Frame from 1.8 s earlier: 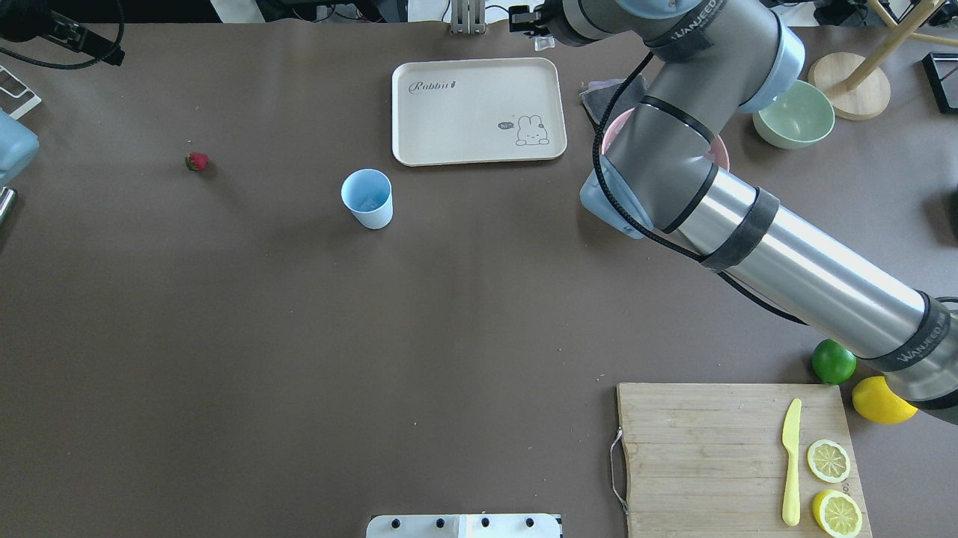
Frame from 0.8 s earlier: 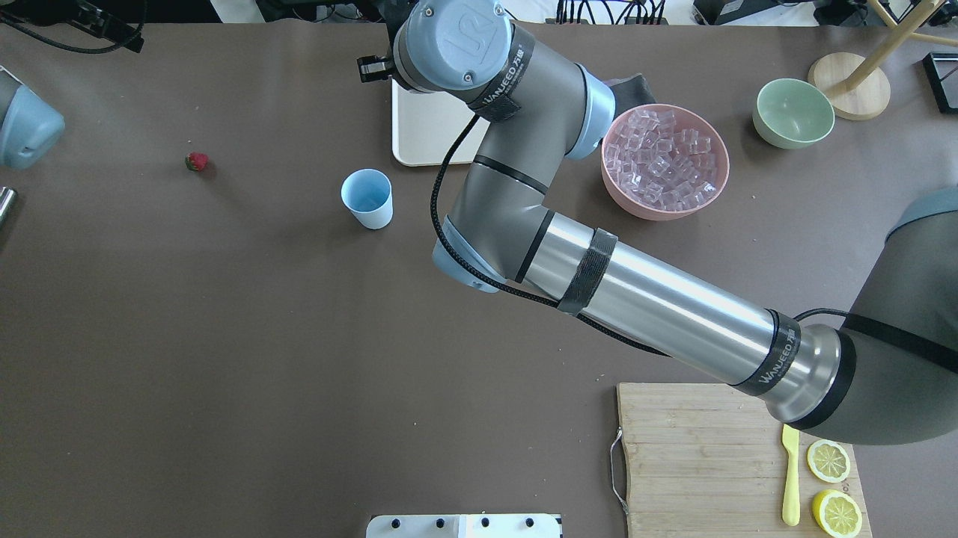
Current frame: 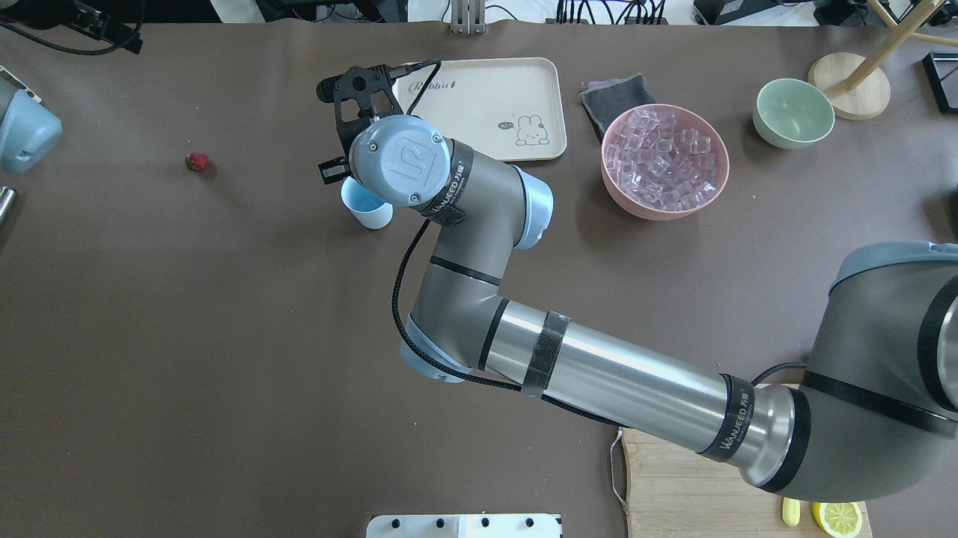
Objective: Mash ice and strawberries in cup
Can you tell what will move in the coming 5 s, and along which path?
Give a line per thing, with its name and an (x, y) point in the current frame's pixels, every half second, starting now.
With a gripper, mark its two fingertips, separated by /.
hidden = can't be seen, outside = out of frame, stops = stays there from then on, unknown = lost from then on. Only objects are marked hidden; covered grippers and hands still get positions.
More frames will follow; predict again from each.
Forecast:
robot's left gripper: (79, 21)/(136, 46) (77, 25)/(133, 49) (77, 26)/(133, 50) (76, 27)/(132, 52) (79, 23)/(134, 47) (81, 23)/(138, 41) (104, 41)/(159, 55) (138, 83)/(185, 101) (145, 112)/(185, 137) (153, 137)/(187, 167) (174, 139)/(204, 168)
robot's right gripper: (357, 160)/(373, 156) (355, 183)/(370, 178) (345, 181)/(359, 175) (333, 173)/(376, 154) (380, 118)/(433, 97) (497, 61)/(552, 45) (673, 18)/(728, 7) (795, 8)/outside (864, 39)/(919, 24) (882, 53)/(939, 37) (891, 58)/(948, 43)

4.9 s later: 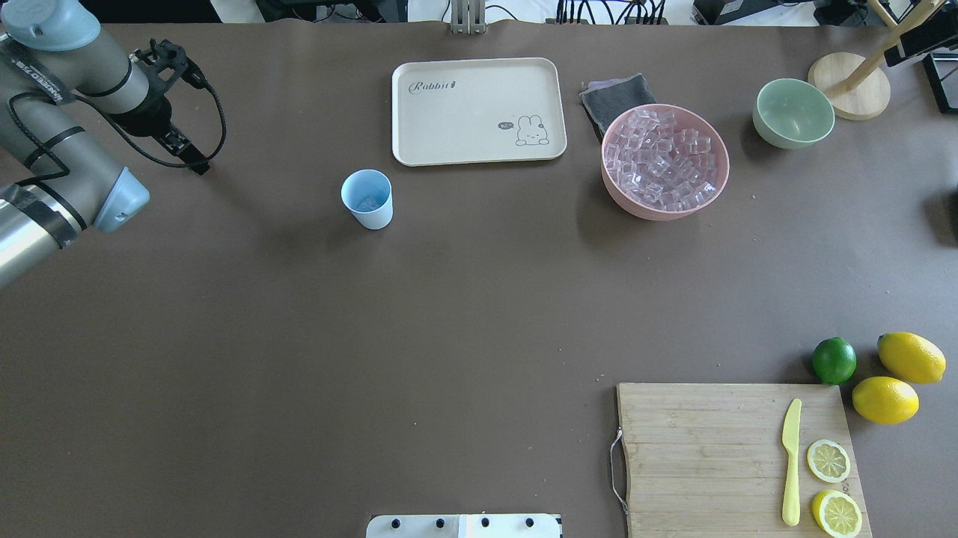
robot's left gripper: (171, 139)/(201, 169) (185, 142)/(214, 170) (182, 147)/(211, 174) (189, 155)/(208, 172) (193, 155)/(204, 165) (214, 109)/(227, 119) (266, 66)/(281, 74) (315, 90)/(329, 99) (348, 135)/(361, 144) (352, 170)/(365, 179) (350, 177)/(364, 187)
robot's right gripper: (890, 58)/(947, 42) (895, 64)/(952, 49) (897, 64)/(955, 48) (899, 65)/(957, 50) (900, 65)/(957, 50) (898, 66)/(956, 51) (887, 75)/(943, 60) stops

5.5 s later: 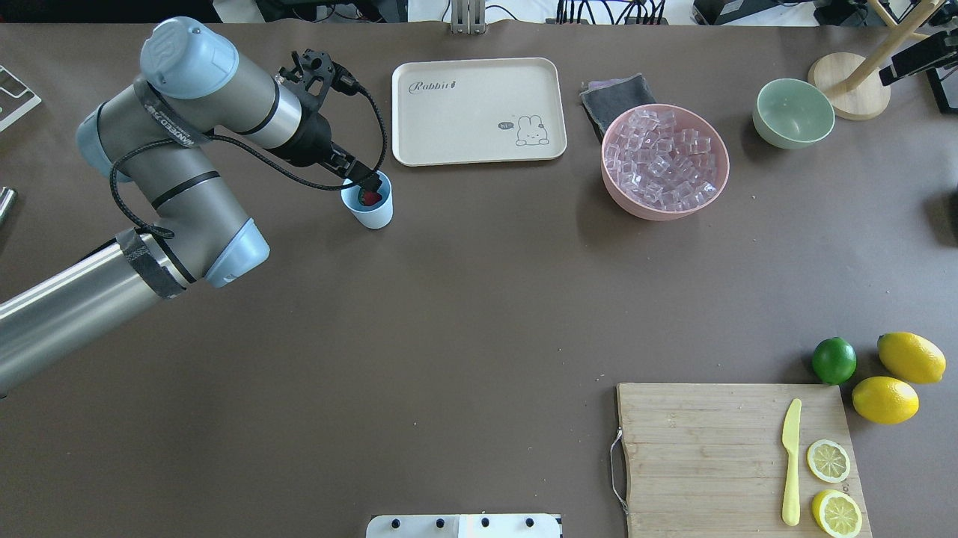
robot's left gripper: (336, 163)/(370, 185) (280, 105)/(321, 125) (148, 67)/(198, 76) (11, 71)/(70, 70) outside outside outside/(11, 204) outside/(15, 216) outside/(20, 203) outside/(24, 193) outside/(27, 192)
robot's right gripper: (885, 77)/(942, 61) (886, 78)/(943, 62) (887, 73)/(945, 58) (881, 55)/(939, 38) (881, 43)/(941, 22) (891, 41)/(953, 18) (898, 46)/outside (902, 51)/outside (914, 49)/outside stops

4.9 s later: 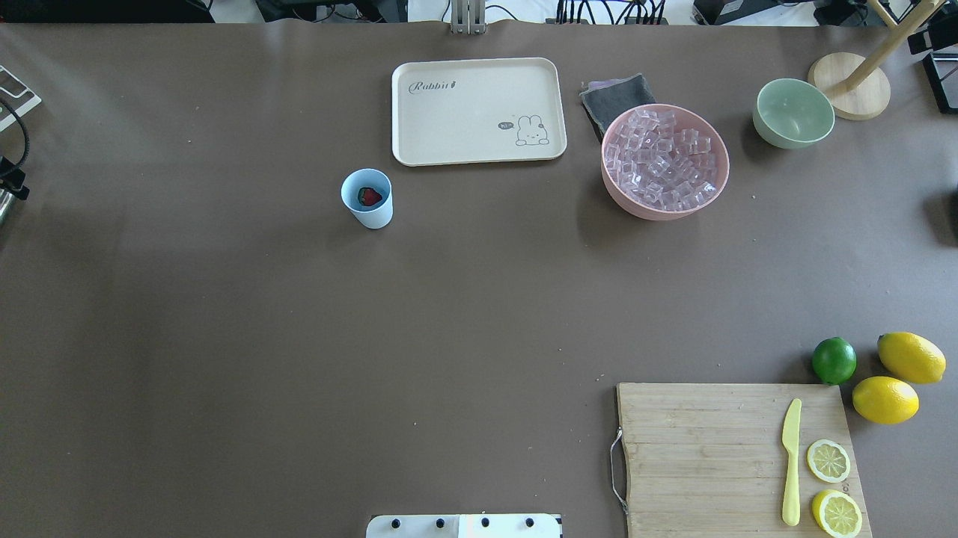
steel muddler with black tip: (3, 205) (3, 205) (4, 202) (7, 193) (32, 162) (83, 104) (135, 45) (205, 35) (282, 66) (330, 97) (347, 109)
robot's left gripper: outside/(27, 192) outside/(27, 191) (5, 189)/(22, 191) (13, 174)/(28, 175) (23, 118)/(38, 120) (72, 23)/(86, 27) outside outside outside (337, 27)/(346, 32) (341, 51)/(349, 57)
robot's right gripper: (912, 43)/outside (910, 40)/outside (908, 36)/outside (906, 34)/outside (906, 31)/outside (921, 50)/outside (935, 75)/outside (946, 81)/outside (957, 77)/outside outside outside

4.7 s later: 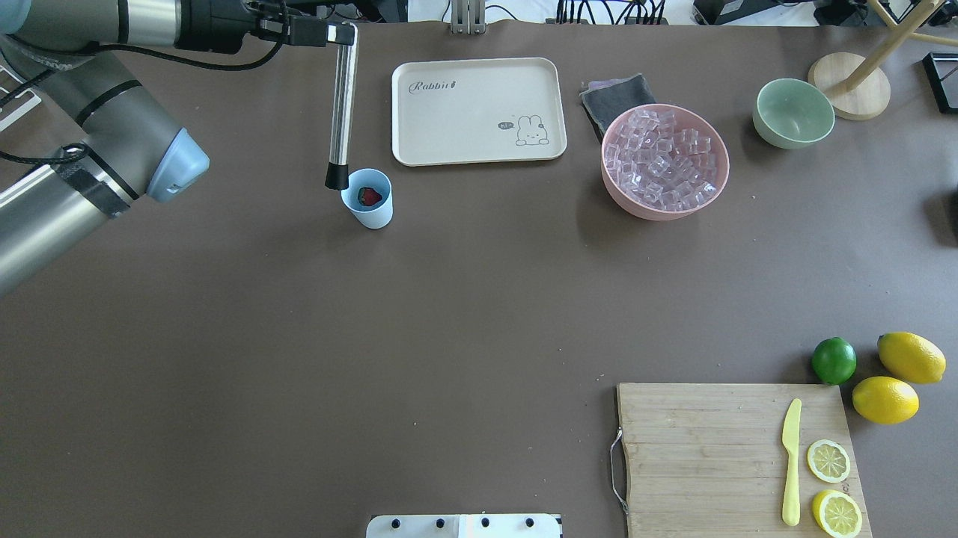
steel muddler with black tip: (343, 106) (348, 110) (341, 81) (335, 68) (340, 76) (342, 91) (350, 103) (357, 117) (362, 127) (362, 132) (366, 138)
robot's left gripper: (338, 33)/(347, 37) (347, 52)/(355, 59) (335, 13)/(344, 22) (326, 1)/(334, 11) outside/(330, 5) (323, 19)/(329, 25) (332, 34)/(338, 41) (343, 50)/(349, 57) (347, 62)/(354, 68) (346, 68)/(353, 75) (354, 79)/(361, 86)

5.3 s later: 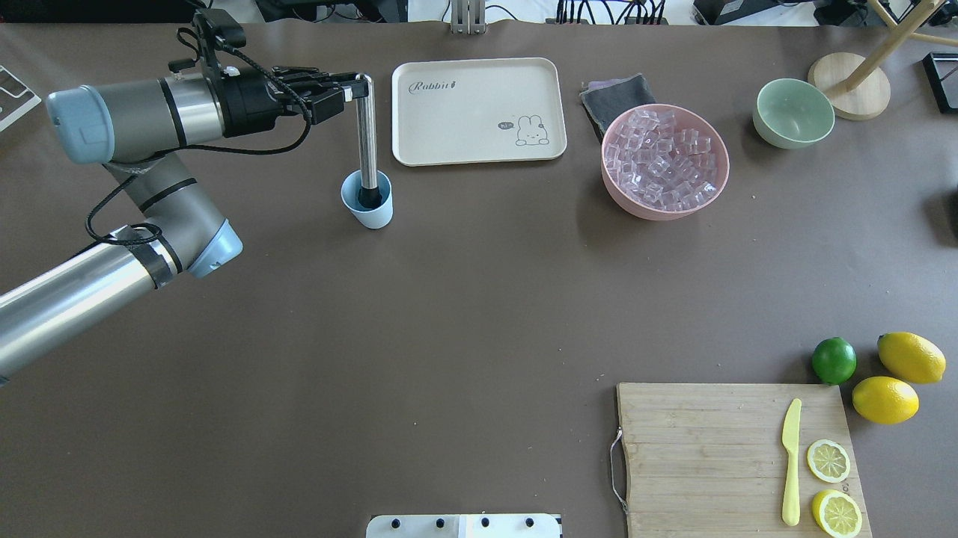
steel muddler with black tip: (368, 142) (365, 119) (360, 110) (356, 131) (358, 138) (362, 140) (336, 81) (241, 41) (91, 65) (14, 148) hidden
robot's left gripper: (355, 81)/(363, 87) (351, 57)/(358, 64) (342, 47)/(350, 54) (343, 69)/(351, 75) (345, 79)/(353, 86) (354, 79)/(361, 85) (323, 4)/(331, 9) outside outside (9, 80)/(20, 79) outside
robot's right gripper: outside outside outside outside outside outside outside outside outside (926, 81)/outside (911, 90)/outside

